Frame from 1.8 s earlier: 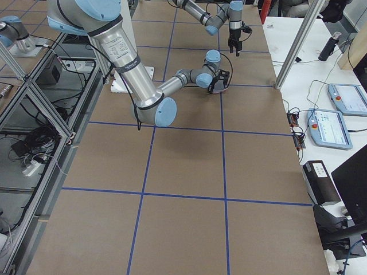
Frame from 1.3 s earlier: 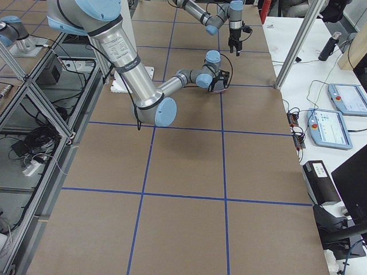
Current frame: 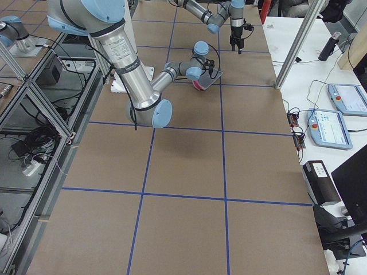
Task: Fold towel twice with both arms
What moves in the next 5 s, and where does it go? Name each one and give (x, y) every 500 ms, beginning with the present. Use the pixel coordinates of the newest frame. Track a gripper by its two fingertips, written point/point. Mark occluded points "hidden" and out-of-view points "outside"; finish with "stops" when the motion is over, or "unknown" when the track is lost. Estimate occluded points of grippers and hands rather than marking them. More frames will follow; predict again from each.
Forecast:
grey and pink towel: (207, 80) (192, 74) (189, 72) stops
robot's left gripper: (233, 51)/(238, 54) (232, 51)/(238, 54) (231, 50)/(237, 53) (232, 49)/(238, 52) (232, 41)/(238, 44) (220, 34)/(225, 36) (198, 42)/(203, 44) (179, 53)/(183, 57) (173, 58)/(177, 62) (171, 60)/(175, 64) (171, 62)/(173, 65)
robot's right gripper: (195, 77)/(195, 77) (178, 65)/(178, 65) (177, 58)/(177, 58) (177, 51)/(177, 59) (190, 54)/(188, 66) (209, 67)/(207, 79) (217, 80)/(216, 92) (218, 85)/(218, 97) stops

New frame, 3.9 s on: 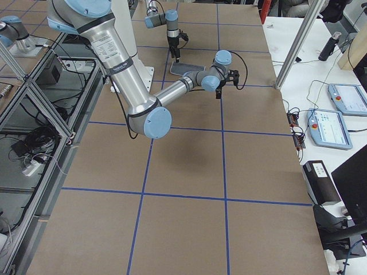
grey and pink towel: (188, 70) (188, 70) (188, 70) (188, 70) (188, 70) (189, 70) (192, 70) (195, 69) stops
robot's left gripper: (173, 57)/(177, 62) (171, 60)/(175, 64) (171, 62)/(174, 65) (172, 63)/(173, 65) (172, 64)/(172, 64) (177, 64)/(177, 65) (193, 64)/(193, 64) (200, 63)/(201, 63) (202, 66)/(202, 66) (203, 68)/(203, 68) (204, 67)/(207, 68)

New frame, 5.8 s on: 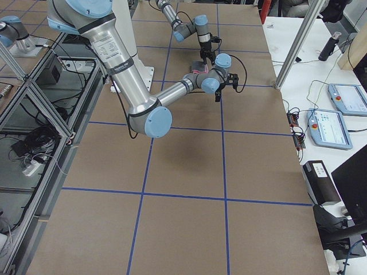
robot's left gripper: (205, 64)/(212, 66) (211, 59)/(219, 60) (223, 37)/(230, 40) (229, 15)/(231, 21) outside/(226, 2) outside outside outside outside stops
robot's right gripper: (217, 88)/(217, 100) (221, 89)/(221, 101) (232, 100)/(233, 112) (242, 120)/(247, 133) (241, 145)/(249, 160) (231, 159)/(237, 178) (218, 174)/(222, 194) (216, 176)/(219, 196) (216, 176)/(219, 195) (216, 173)/(218, 193) (209, 166)/(210, 186)

